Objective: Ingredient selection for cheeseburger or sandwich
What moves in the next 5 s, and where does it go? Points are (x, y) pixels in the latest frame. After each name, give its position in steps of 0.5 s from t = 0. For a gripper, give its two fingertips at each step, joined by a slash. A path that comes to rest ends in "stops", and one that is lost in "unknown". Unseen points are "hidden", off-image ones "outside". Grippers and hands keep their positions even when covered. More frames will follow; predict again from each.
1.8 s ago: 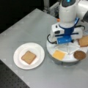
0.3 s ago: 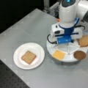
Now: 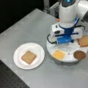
yellow cheese slice: (59, 55) (59, 55) (59, 55) (62, 56) (65, 57) (68, 57) (66, 57) (65, 57) stops
brown burger patty: (80, 55) (80, 55) (80, 55) (82, 53) (83, 51) (85, 49) (84, 51) (84, 51) stops
slice of bread: (84, 41) (84, 41) (84, 41) (83, 39) (82, 37) (82, 35) (82, 36) stops
gripper: (60, 44)/(72, 42) (60, 44)/(72, 42) (60, 44)/(72, 42) (60, 45)/(71, 41) (61, 45)/(71, 41) (61, 45)/(71, 40) (62, 42)/(73, 37) (63, 38)/(74, 34) (62, 32)/(75, 28) (58, 30)/(71, 27) (56, 28)/(68, 26)

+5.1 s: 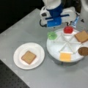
gripper: (55, 27)/(68, 26) (53, 26)/(65, 25) (49, 26)/(60, 24) (45, 29)/(55, 27) (43, 32)/(51, 29) (42, 32)/(49, 29) (43, 34)/(49, 31) (45, 38)/(51, 35) (47, 37)/(52, 34) (48, 37)/(53, 34) (49, 37)/(54, 34)

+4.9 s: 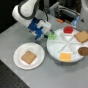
green lettuce leaf: (52, 36) (52, 36) (52, 36) (52, 36) (52, 36) (53, 36) (53, 35) (53, 35) (53, 32) (54, 28) (49, 27)
gripper: (49, 38)/(54, 34) (49, 37)/(54, 34) (49, 36)/(54, 32) (50, 36)/(54, 32) (50, 36)/(55, 32) (50, 35)/(53, 33) (52, 34)/(52, 34) (52, 34)/(52, 34) (52, 31)/(52, 31) (52, 27)/(52, 27) (48, 26)/(48, 25)

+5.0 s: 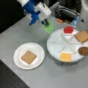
green lettuce leaf: (49, 27) (42, 31) (38, 35) (31, 42) (28, 46) (28, 49) (27, 51) (27, 52) (27, 53) (28, 54) (28, 54)
gripper: (48, 26)/(48, 25) (41, 29)/(41, 29) (37, 34)/(37, 34) (30, 41)/(30, 41) (26, 44)/(26, 44) (27, 47)/(28, 47) (26, 50)/(27, 50) (26, 51)/(27, 51) (27, 52)/(27, 52) (27, 52)/(27, 52) (27, 53)/(27, 53)

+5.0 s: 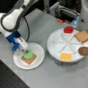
green lettuce leaf: (28, 54) (29, 55) (30, 57) stops
gripper: (27, 53)/(27, 53) (27, 53)/(28, 53) (26, 53)/(29, 53) (24, 51)/(27, 51) (22, 45)/(27, 47) (28, 43)/(35, 47) (39, 39)/(48, 44) (53, 39)/(64, 44) (57, 38)/(68, 44) (60, 34)/(71, 40) (61, 35)/(71, 41)

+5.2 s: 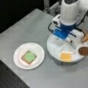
yellow cheese slice: (66, 57) (66, 57) (66, 57) (66, 57) (66, 57) (66, 57) (66, 57) (66, 57) (66, 57) (68, 57) (68, 57)
brown burger patty: (84, 51) (84, 51) (84, 51) (84, 51) (84, 51) (84, 51) (84, 51) (84, 51) (85, 51) (85, 49) (85, 49)
slice of bread: (83, 36) (83, 36) (83, 36) (83, 36) (83, 36) (83, 36) (83, 36) (83, 36) (82, 36) (82, 35) (82, 35)
gripper: (61, 36)/(71, 42) (60, 39)/(70, 44) (61, 39)/(71, 45) (62, 38)/(72, 44) (62, 39)/(72, 45) (63, 40)/(73, 45) (63, 40)/(74, 45) (63, 41)/(74, 45) (63, 41)/(74, 45) (62, 40)/(74, 43) (61, 41)/(73, 44)

